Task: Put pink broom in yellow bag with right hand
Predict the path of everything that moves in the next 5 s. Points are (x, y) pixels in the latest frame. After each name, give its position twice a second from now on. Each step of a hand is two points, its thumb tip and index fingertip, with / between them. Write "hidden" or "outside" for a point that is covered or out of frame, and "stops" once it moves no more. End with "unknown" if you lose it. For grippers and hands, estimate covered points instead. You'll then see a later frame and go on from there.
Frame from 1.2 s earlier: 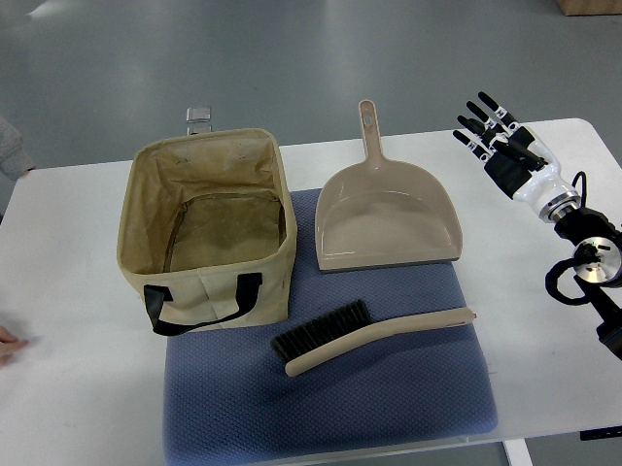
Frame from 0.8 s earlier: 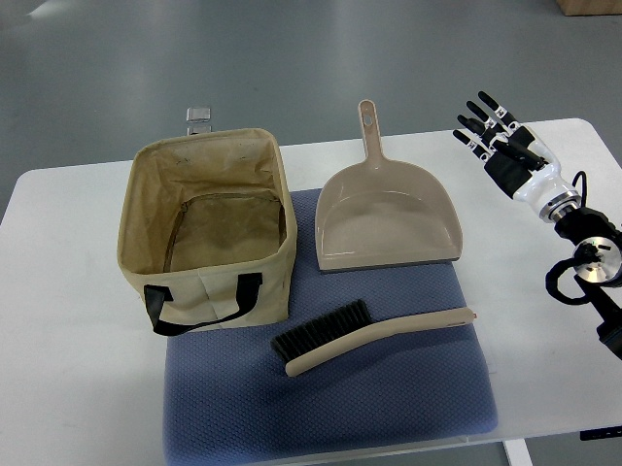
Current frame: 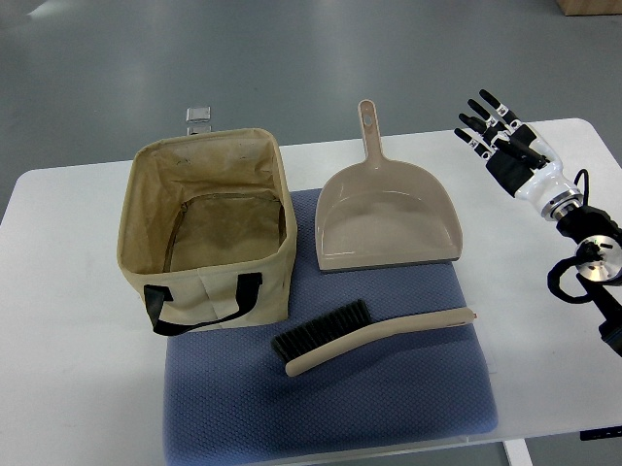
pink hand broom with black bristles: (363, 335) (363, 335) (363, 335) (363, 335) (363, 335) (363, 335) (363, 335) (363, 335) (363, 337) (365, 296) (358, 163)
white and black five-fingered robot hand: (496, 143)/(481, 91) (498, 140)/(483, 88) (465, 166)/(445, 102) (433, 192)/(407, 116) (415, 228)/(383, 153) (421, 280)/(381, 225) (426, 331)/(379, 297) (425, 338)/(387, 317) (422, 332)/(394, 315) (420, 270)/(399, 258) (419, 130)/(400, 118)

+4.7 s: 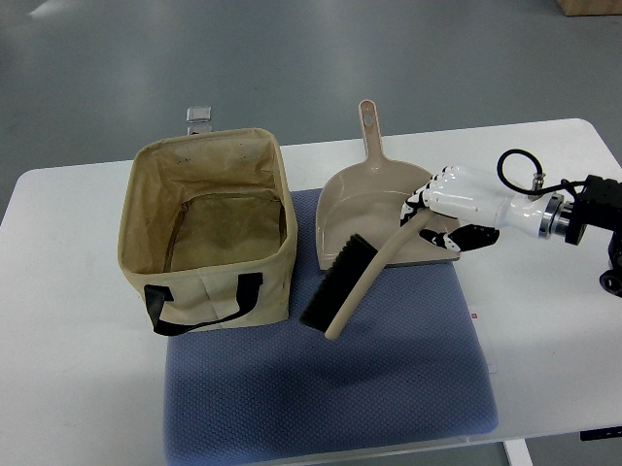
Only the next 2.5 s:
pink hand broom with black bristles: (367, 268) (352, 94) (232, 127) (265, 173) (204, 202) (205, 205)
white and black five-fingered robot hand: (421, 233)/(401, 224) (418, 61)/(399, 47) (296, 81)/(273, 67) (319, 128)/(260, 56) (373, 88)/(356, 2) (446, 121)/(427, 53)

